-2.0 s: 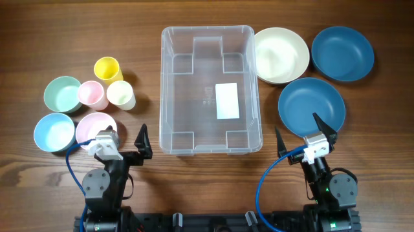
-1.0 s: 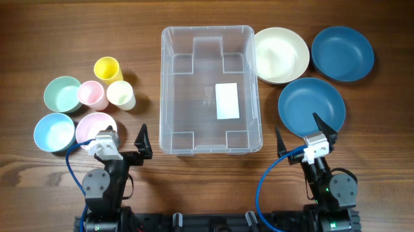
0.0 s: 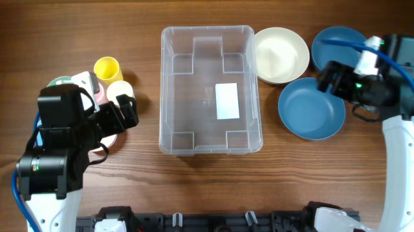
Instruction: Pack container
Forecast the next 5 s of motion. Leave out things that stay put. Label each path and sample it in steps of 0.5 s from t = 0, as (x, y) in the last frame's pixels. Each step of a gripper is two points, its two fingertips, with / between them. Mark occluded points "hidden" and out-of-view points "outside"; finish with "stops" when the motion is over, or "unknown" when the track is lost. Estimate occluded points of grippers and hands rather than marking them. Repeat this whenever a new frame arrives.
clear plastic bin: (210, 90) (210, 90) (210, 90) (210, 90) (210, 90) (210, 90) (210, 90) (210, 90) (206, 91) (201, 92) (201, 92)
large dark blue bowl: (312, 108) (312, 108) (312, 102) (291, 93) (221, 55) (204, 60) (204, 84) (204, 84) (200, 85) (192, 87) (192, 87)
large cream bowl: (281, 55) (281, 55) (279, 51) (279, 51) (279, 51) (279, 51) (279, 51) (277, 49) (270, 50) (250, 45) (218, 50)
robot's right gripper: (325, 78)/(358, 93) (328, 115)/(351, 136) (335, 125)/(335, 125) (340, 100)/(340, 101) (245, 65)/(245, 65) (234, 57)/(242, 57) (299, 24)/(320, 35) (277, 67)/(294, 81) (286, 73)/(286, 73) (309, 34)/(309, 34) (239, 54)/(239, 54)

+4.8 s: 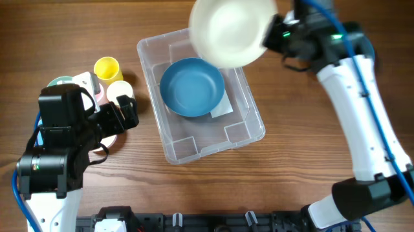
clear plastic bin: (201, 92) (201, 92) (201, 92) (198, 93) (195, 93) stops
large cream bowl: (233, 30) (195, 80) (192, 84) (189, 86) stops
large dark blue bowl: (343, 53) (343, 53) (343, 53) (343, 53) (343, 53) (343, 53) (343, 53) (343, 53) (343, 53) (338, 53) (330, 55)
robot's right gripper: (268, 37)/(269, 37) (225, 79)/(230, 80) (286, 57)/(288, 58) (267, 121)/(269, 121) (249, 133)/(250, 133) (264, 92)/(269, 94) (341, 72)/(355, 89) (340, 78)/(357, 95) (340, 69)/(353, 86) (342, 77)/(346, 83) (343, 81)/(343, 81)

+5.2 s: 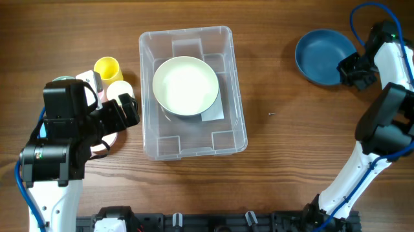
clear plastic bin: (192, 93) (192, 93) (192, 93) (192, 93) (192, 93) (192, 93) (192, 91) (192, 91) (192, 91) (203, 90) (209, 90)
large dark blue bowl: (326, 57) (287, 34) (190, 70) (188, 84) (188, 84) (188, 84) (189, 75) (189, 75) (189, 75) (196, 75) (201, 74)
robot's left gripper: (101, 113)/(135, 102) (101, 113)/(135, 102) (101, 114)/(135, 103) (101, 115)/(135, 104) (161, 108)/(183, 110) (191, 122)/(193, 123) (184, 112)/(192, 114) (109, 85)/(140, 82) (106, 102)/(126, 93) (133, 95)/(156, 92) (123, 95)/(146, 90)
robot's right gripper: (343, 82)/(343, 82) (307, 43)/(307, 43) (221, 69)/(222, 69) (238, 60)/(254, 60) (305, 59)/(312, 60) (322, 59)/(323, 60) stops

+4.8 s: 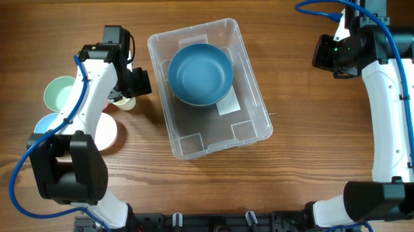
clear plastic bin: (209, 90) (209, 90) (209, 90) (209, 90) (209, 90) (209, 90) (209, 90) (207, 90) (204, 90) stops
cream cup: (121, 95) (123, 98) (123, 93) (165, 106) (195, 126) (188, 125) (187, 124) (183, 123) (178, 122) (173, 121) (173, 121)
robot's left gripper: (123, 97)/(146, 91) (131, 97)/(144, 93) (136, 98)/(136, 98) (196, 102)/(197, 102) (210, 126)/(210, 126) (199, 128)/(202, 129) (186, 104)/(203, 108) (120, 83)/(145, 77) (120, 83)/(145, 77) (107, 73)/(136, 65) (106, 75)/(129, 66)
robot's right gripper: (322, 59)/(323, 60) (322, 59)/(323, 60) (322, 59)/(323, 60) (322, 60)/(323, 60) (322, 60)/(323, 61) (322, 60)/(323, 61) (322, 69)/(323, 70) (279, 114)/(281, 114) (253, 119)/(255, 119) (276, 70)/(299, 70) (278, 69)/(301, 69)

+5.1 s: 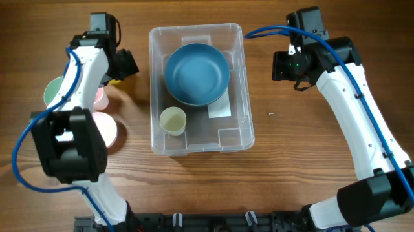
yellow cup: (109, 72) (112, 77) (112, 72) (110, 68) (116, 70) (155, 97) (170, 111) (173, 119) stops
robot's left gripper: (110, 79)/(131, 71) (114, 80)/(132, 73) (118, 71)/(127, 68) (122, 65)/(122, 65) (124, 45)/(124, 45) (180, 104)/(180, 104) (186, 115)/(186, 115) (170, 113)/(190, 115) (114, 93)/(142, 88) (81, 99)/(106, 88) (92, 102)/(115, 93)
robot's right gripper: (278, 69)/(301, 70) (278, 70)/(301, 71) (279, 70)/(301, 71) (279, 70)/(300, 71) (288, 69)/(310, 71) (310, 69)/(332, 75) stops

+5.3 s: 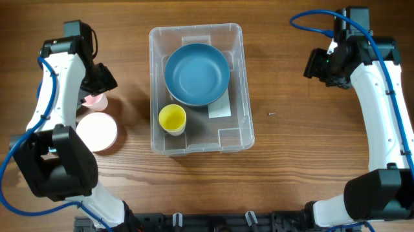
pink cup: (92, 95) (93, 96) (96, 99) (135, 106) (167, 113) (171, 117) stops
small pink bowl: (96, 131) (96, 132) (97, 137) (97, 137) (97, 137) hidden (97, 137) (98, 138) (103, 143) (111, 108) hidden
robot's left gripper: (87, 100)/(108, 90) (102, 96)/(106, 94) (110, 91)/(110, 91) (178, 101)/(178, 101) (170, 113)/(190, 115) (114, 94)/(141, 86) (111, 132)/(131, 121) (113, 139)/(130, 131) (121, 135)/(121, 135) (165, 86)/(165, 86) (230, 111)/(230, 111)
robot's right gripper: (309, 71)/(331, 77) (309, 71)/(331, 77) (309, 71)/(331, 78) (309, 71)/(331, 78) (309, 72)/(331, 79) (309, 72)/(331, 79) (309, 73)/(331, 79) (309, 76)/(331, 82) (309, 75)/(331, 80) (345, 72)/(366, 86) (349, 74)/(369, 89)

